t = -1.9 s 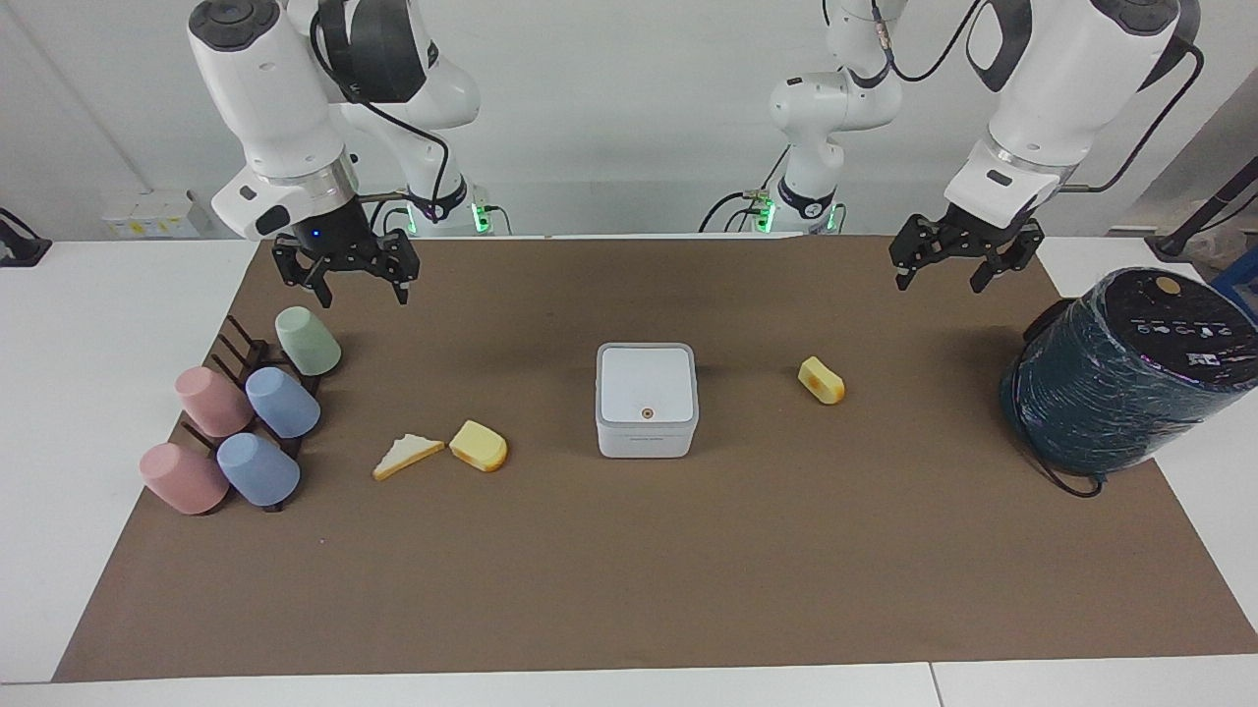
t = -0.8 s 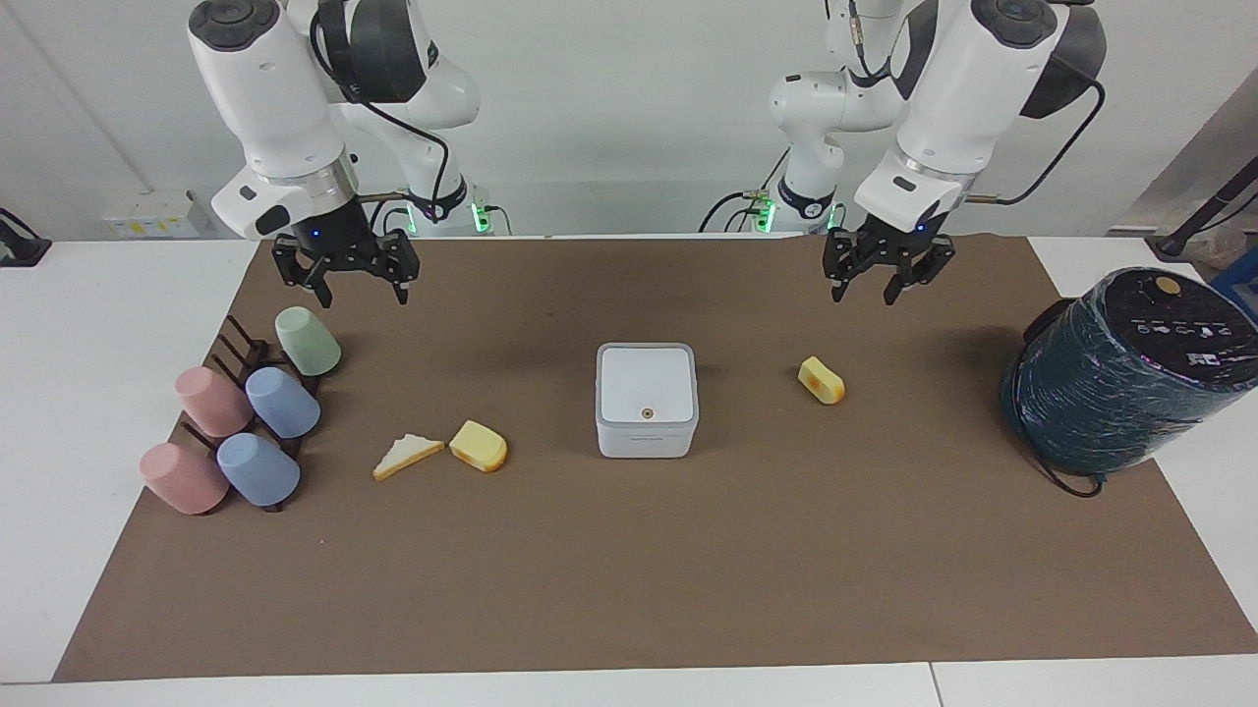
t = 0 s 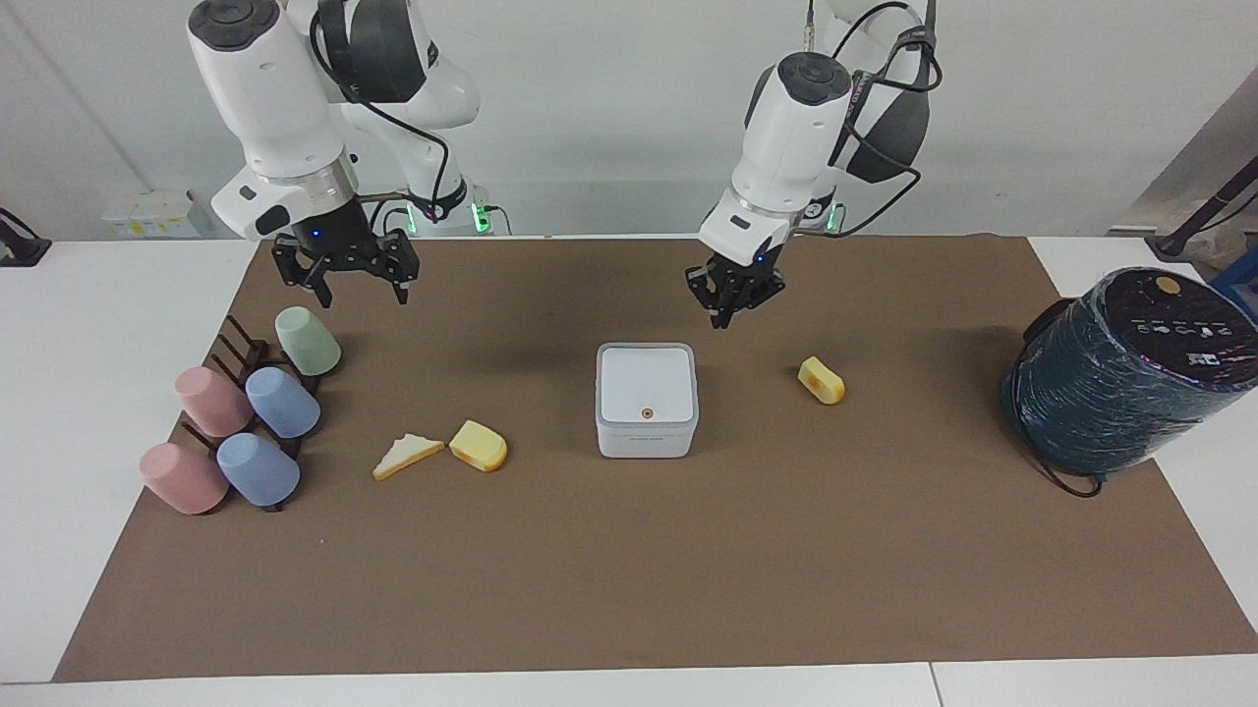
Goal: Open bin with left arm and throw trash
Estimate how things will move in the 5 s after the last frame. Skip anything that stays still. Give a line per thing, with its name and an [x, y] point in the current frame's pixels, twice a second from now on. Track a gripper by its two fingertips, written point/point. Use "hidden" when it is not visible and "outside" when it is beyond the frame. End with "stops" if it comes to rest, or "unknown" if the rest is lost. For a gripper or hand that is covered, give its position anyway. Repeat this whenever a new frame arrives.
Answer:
robot's left gripper: [715, 326]/[722, 326] [671, 360]/[671, 360] [644, 386]/[645, 386] [639, 400]/[640, 400] [653, 376]/[653, 376] [718, 359]/[719, 359] [783, 375]/[786, 375] [843, 416]/[889, 404] [846, 397]/[890, 379] [827, 392]/[863, 372] [794, 393]/[822, 378]
robot's right gripper: [330, 302]/[400, 299] [330, 302]/[400, 299] [330, 302]/[400, 299] [330, 302]/[400, 299] [330, 302]/[400, 299] [330, 302]/[400, 299] [330, 302]/[400, 299] [330, 302]/[400, 299] [330, 302]/[400, 299] [331, 303]/[401, 300] [384, 371]/[450, 369]

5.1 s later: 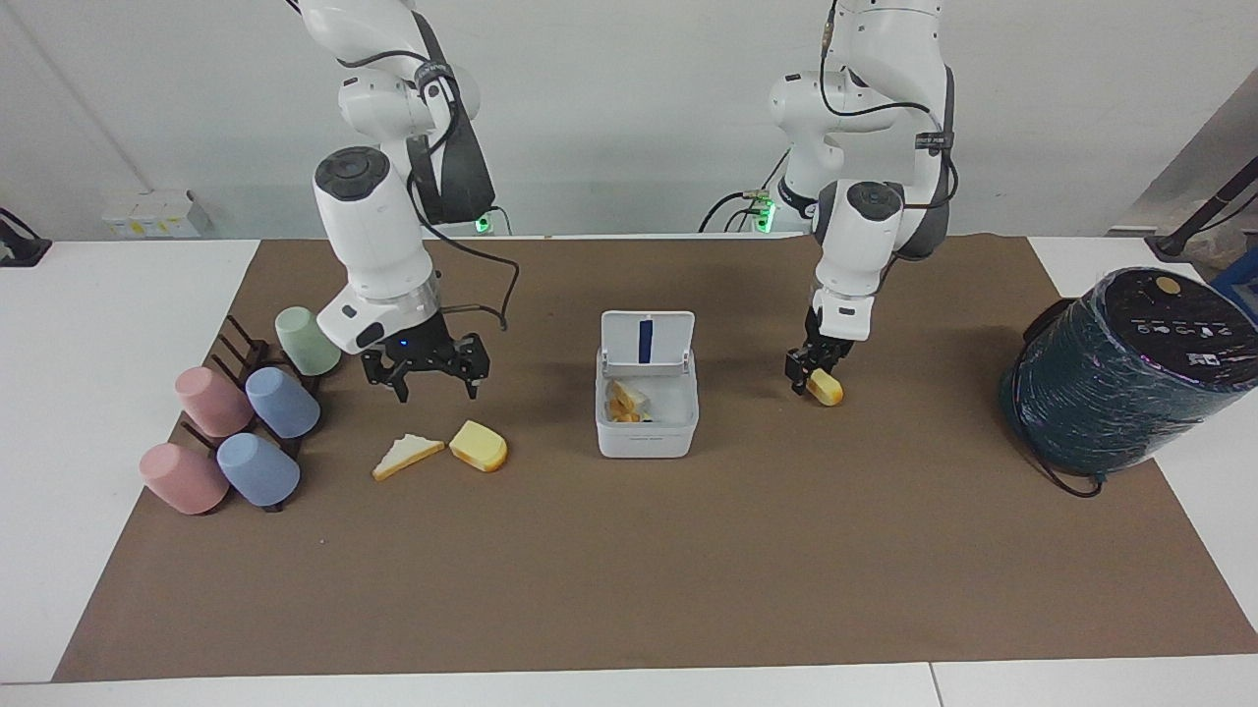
small yellow bread piece: [822, 383] [822, 383] [815, 377] [755, 345] [697, 347] [667, 357] [654, 396] [651, 412] stops
thick yellow bread chunk: [478, 446] [478, 446] [478, 446] [478, 450] [474, 449] [466, 438] [478, 411] [528, 395] [599, 389] [638, 397] [631, 391]
robot's left gripper: [798, 394]/[823, 380] [818, 394]/[834, 385] [818, 386]/[821, 385] [755, 341]/[758, 340] [669, 348]/[672, 347] [641, 363]/[657, 360] [634, 362]/[671, 355] [709, 348]/[749, 334] [852, 350]/[899, 344] [883, 299]/[942, 295] [875, 285]/[947, 285]
robot's right gripper: [405, 396]/[469, 393] [417, 428]/[476, 425] [429, 443]/[485, 439] [447, 457]/[483, 453] [461, 460]/[465, 460] [454, 443]/[456, 444] [454, 407]/[457, 407] [513, 392]/[514, 392] [589, 387]/[591, 388] [628, 397]/[631, 399] [592, 392]/[626, 416]

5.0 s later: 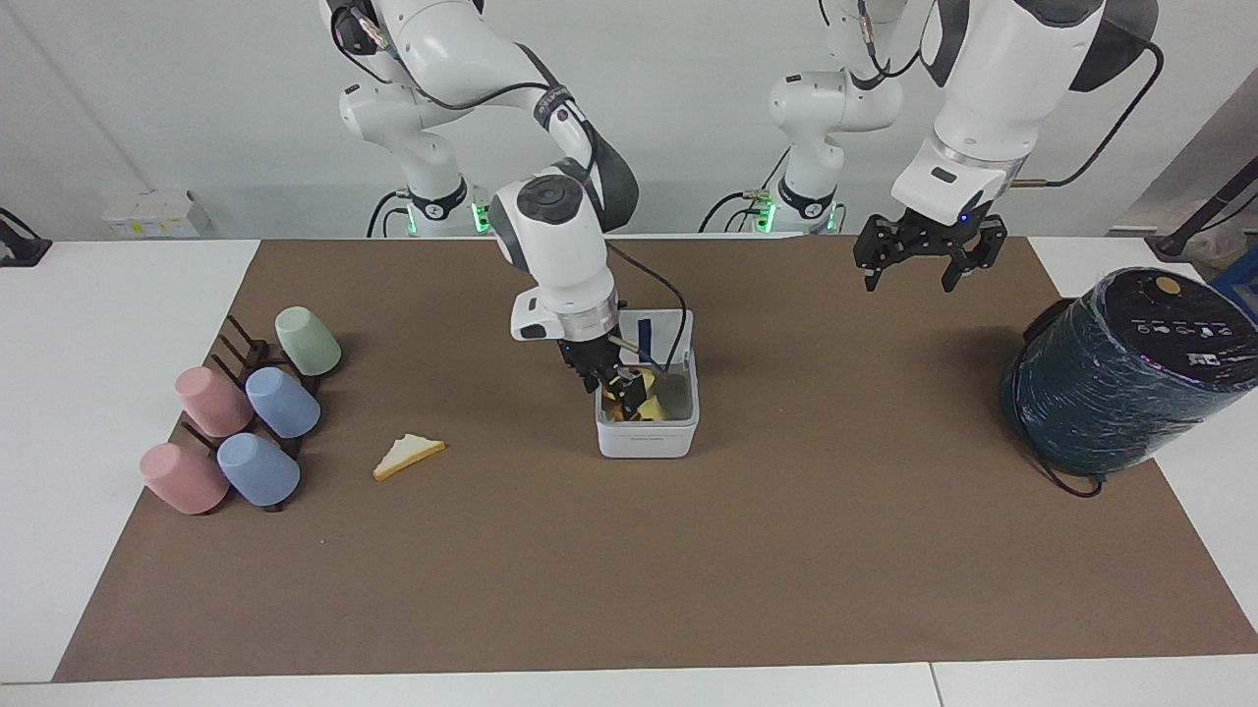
triangular bread slice: [409, 456] [409, 456] [409, 456] [409, 456] [412, 457] [444, 458] [528, 439] [555, 403] [614, 387] [640, 387] [645, 402]
robot's left gripper: [875, 285]/[947, 285] [873, 294]/[944, 295] [874, 294]/[946, 295] [874, 294]/[946, 295] [874, 294]/[946, 295] [874, 294]/[946, 295] [891, 296]/[961, 295] [919, 298]/[988, 294] stops
robot's right gripper: [592, 392]/[626, 416] [505, 417]/[557, 436] [435, 440]/[481, 459] [377, 454]/[421, 468] [382, 464]/[416, 473] [420, 468]/[431, 472] [516, 448]/[522, 450] [537, 414]/[541, 418] [601, 392]/[605, 397] [624, 387]/[628, 391] [608, 376]/[632, 404]

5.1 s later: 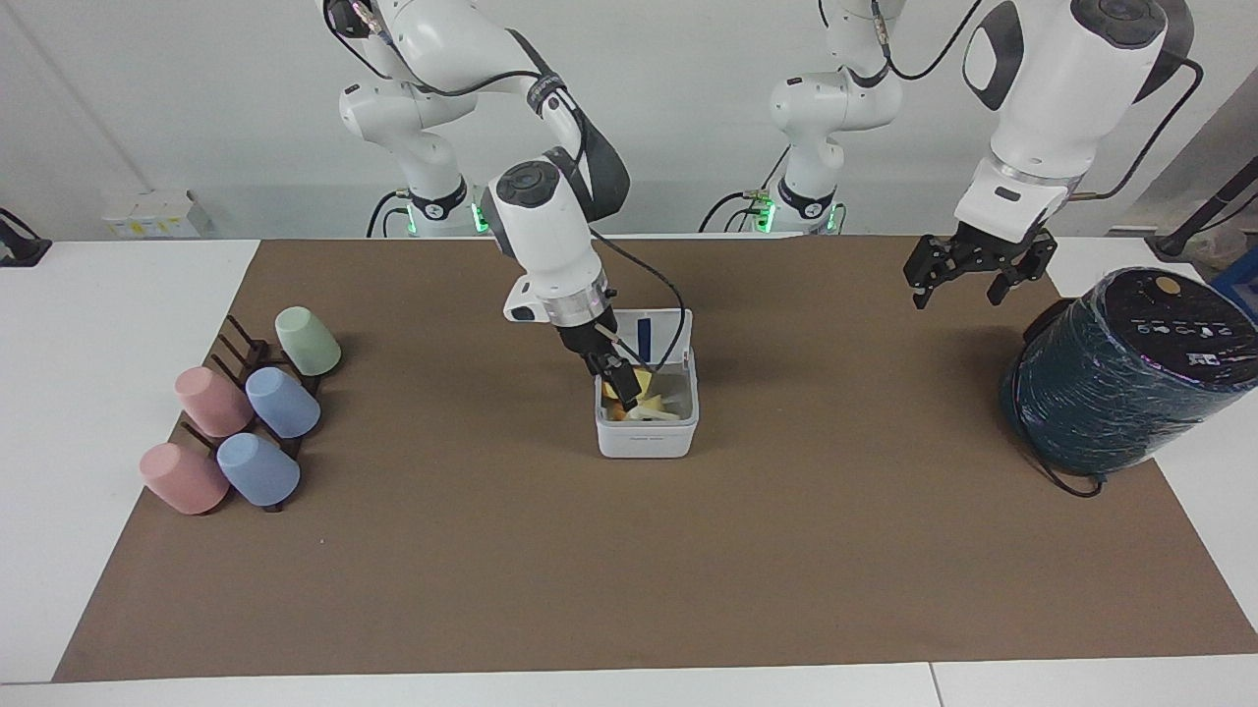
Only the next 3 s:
robot's right gripper: [598, 375]/[628, 407] [536, 388]/[578, 413] [451, 384]/[505, 395] [342, 346]/[410, 350] [332, 316]/[401, 321] [322, 312]/[391, 318] [324, 310]/[393, 314]

